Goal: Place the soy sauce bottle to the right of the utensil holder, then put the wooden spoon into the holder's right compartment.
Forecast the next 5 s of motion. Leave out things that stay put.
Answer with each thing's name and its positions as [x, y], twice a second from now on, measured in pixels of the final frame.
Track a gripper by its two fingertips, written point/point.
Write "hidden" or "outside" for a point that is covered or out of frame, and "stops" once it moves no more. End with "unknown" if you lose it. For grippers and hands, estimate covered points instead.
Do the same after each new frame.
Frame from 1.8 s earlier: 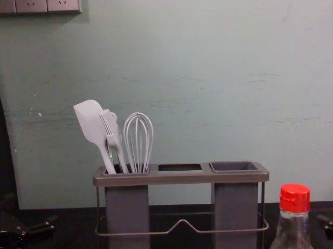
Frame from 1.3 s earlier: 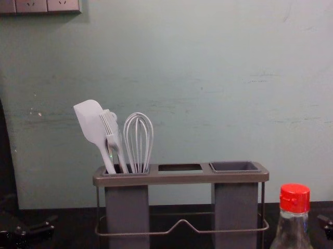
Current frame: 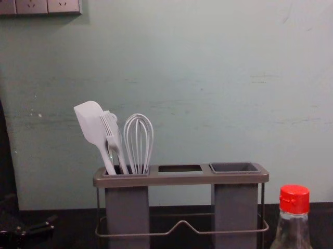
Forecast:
soy sauce bottle with red cap: [292, 241] [292, 241] [292, 241] [292, 241] [292, 241] [305, 229] [318, 215] [307, 211] [290, 210] [285, 212] [282, 212]
robot's right gripper: outside outside [303, 227]/[331, 199] [272, 212]/[301, 189] [275, 208]/[291, 195] [290, 186]/[302, 177] [317, 166]/[329, 160] [304, 156]/[318, 154] [284, 164]/[297, 161] [278, 145]/[306, 141] [280, 116]/[316, 111]

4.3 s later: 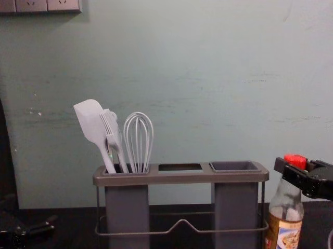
robot's right gripper: [279, 165]/[293, 162] [285, 117]/[321, 112] [256, 141]/[290, 130] outside/[234, 218] outside outside outside outside outside outside outside

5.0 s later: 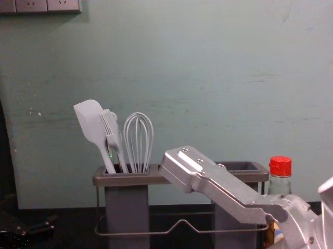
wooden spoon: hidden hidden hidden hidden [203, 242] [230, 214] [245, 196] [244, 192] [243, 188] [238, 145] [233, 96]
robot's right gripper: outside outside outside outside outside/[218, 244] [189, 192]/[228, 165] [201, 162]/[247, 136] [199, 165]/[245, 139] [199, 165]/[245, 138] [195, 105]/[238, 84] [199, 57]/[239, 40]

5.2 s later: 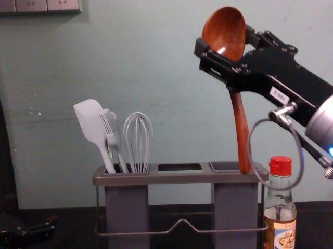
wooden spoon: [232, 81] [225, 75] [220, 80] [218, 102] [220, 131] [226, 145] [229, 150] [224, 176] stops
robot's right gripper: [199, 46]/[239, 32] [194, 39]/[232, 26] [191, 47]/[228, 35] [189, 66]/[225, 54] [191, 97]/[226, 84] [197, 114]/[232, 101] [201, 115]/[236, 103] [199, 116]/[241, 101] [201, 106]/[245, 93] [241, 73]/[287, 64] [313, 67]/outside

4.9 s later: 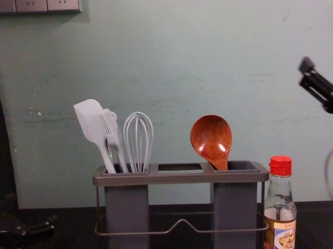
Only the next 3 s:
robot's right gripper: [303, 64]/outside [321, 116]/outside [315, 175]/outside [315, 201]/outside stops

